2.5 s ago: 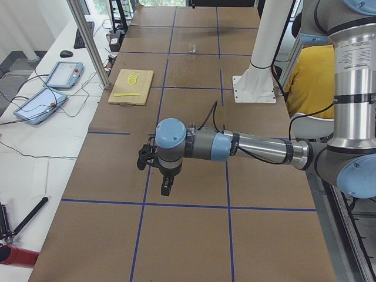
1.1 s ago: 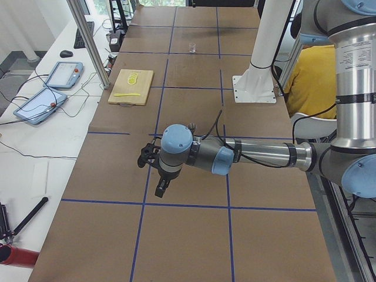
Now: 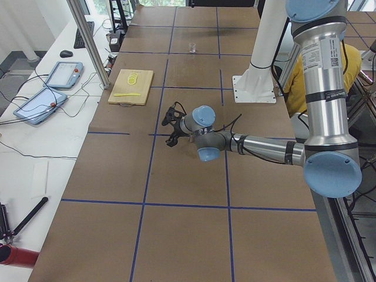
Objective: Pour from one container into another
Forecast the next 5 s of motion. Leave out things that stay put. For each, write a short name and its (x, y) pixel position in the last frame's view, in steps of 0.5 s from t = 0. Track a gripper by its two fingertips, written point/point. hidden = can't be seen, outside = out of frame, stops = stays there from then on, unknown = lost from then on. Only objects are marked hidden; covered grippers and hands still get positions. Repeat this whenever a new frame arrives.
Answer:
robot's left gripper: (168, 141)/(174, 127) (170, 132)/(176, 118) (179, 133)/(183, 119) (189, 132)/(193, 119) (193, 134)/(196, 122) (193, 137)/(196, 125) (194, 139)/(196, 126) (192, 142)/(195, 130) (191, 142)/(194, 131) (189, 142)/(191, 131) (188, 139)/(190, 130)

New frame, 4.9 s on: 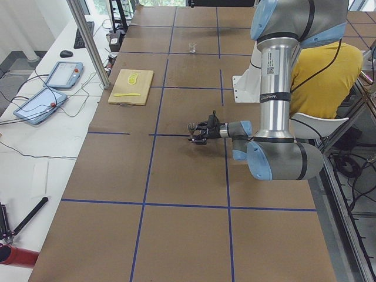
steel jigger: (192, 133) (192, 133) (191, 132) (190, 131) (188, 128) (186, 124) (183, 125) (181, 125) (179, 126) stops
robot's left gripper: (189, 140)/(191, 130) (188, 137)/(189, 131) (187, 135)/(188, 132) (186, 133)/(186, 131) (184, 132)/(185, 129) (182, 128)/(183, 125) (179, 127)/(180, 124) (176, 130)/(177, 127) stops
robot's right gripper: (193, 8)/(190, 4) (193, 8)/(190, 4) (192, 8)/(189, 4) (191, 12)/(188, 8) (195, 26)/(191, 24) (197, 41)/(193, 37) (200, 46)/(197, 41) (199, 47)/(198, 41) (197, 50)/(197, 44) (196, 51)/(195, 45) (192, 52)/(192, 46)

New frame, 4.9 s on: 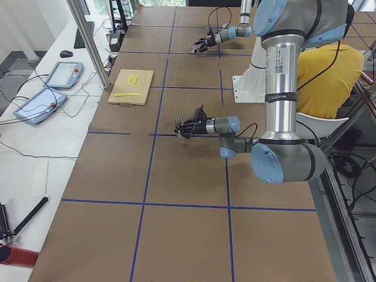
steel jigger: (178, 127) (178, 127) (178, 127) (177, 126) (177, 122) (177, 107) (176, 90) (176, 77) (178, 74) stops
small clear glass: (192, 48) (192, 48) (191, 48) (191, 48) (184, 44) (181, 45) (178, 47) (175, 48) (173, 46) stops
robot's left gripper: (175, 131)/(176, 128) (175, 131)/(176, 128) (175, 131)/(176, 128) (174, 130)/(175, 127) (175, 127)/(176, 124) (173, 105)/(174, 103) (173, 85)/(174, 84) (173, 81)/(174, 79) (175, 78)/(176, 76) (176, 76)/(178, 74) (177, 75)/(178, 73)
robot's right gripper: (193, 51)/(193, 45) (190, 53)/(190, 47) (189, 52)/(189, 48) (188, 51)/(188, 47) (182, 46)/(182, 42) (174, 50)/(173, 45) (174, 50)/(173, 45) (174, 51)/(172, 45) (171, 49)/(169, 42) (169, 48)/(167, 40) (170, 48)/(167, 40)

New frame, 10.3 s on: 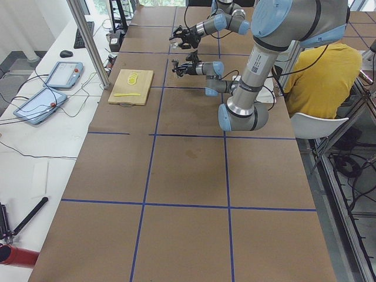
steel jigger: (175, 69) (175, 68) (173, 68) (170, 74) (171, 96) (171, 119) (173, 138) (178, 141) (184, 145) (188, 147) (189, 147)
small clear glass: (175, 45) (175, 43) (175, 39) (177, 34) (179, 36) (182, 37) stops
robot's left gripper: (173, 71)/(174, 70) (173, 71)/(174, 69) (170, 70)/(172, 68) (167, 72)/(168, 70) (165, 85)/(167, 83) (165, 116)/(166, 113) (168, 142)/(170, 139) (174, 147)/(175, 144) (182, 149)/(183, 146) (185, 148)/(186, 145) (186, 149)/(187, 146)
robot's right gripper: (172, 45)/(168, 38) (172, 46)/(169, 38) (174, 39)/(171, 31) (175, 37)/(174, 30) (179, 39)/(178, 34) (181, 39)/(180, 34) (181, 41)/(180, 36) stops

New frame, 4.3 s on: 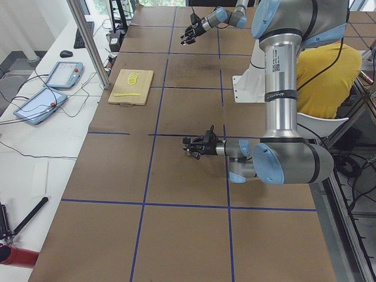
small clear glass: (183, 39) (183, 39) (183, 39) (183, 39) (183, 39) (183, 39) (183, 41) (183, 43) (184, 46) (185, 49) (186, 49)
robot's left gripper: (184, 148)/(185, 145) (186, 149)/(187, 146) (186, 149)/(187, 146) (186, 153)/(190, 142) (190, 155)/(196, 142) (200, 158)/(206, 144) (208, 176)/(215, 162) (206, 191)/(214, 176) (184, 200)/(194, 185) (177, 191)/(186, 174) (175, 186)/(183, 169)
robot's right gripper: (180, 43)/(180, 38) (180, 43)/(180, 38) (180, 42)/(180, 38) (180, 42)/(180, 37) (181, 42)/(180, 37) (181, 42)/(180, 38) (181, 44)/(180, 39) (180, 45)/(180, 41) (181, 50)/(182, 46) (182, 53)/(182, 49) (183, 52)/(183, 48)

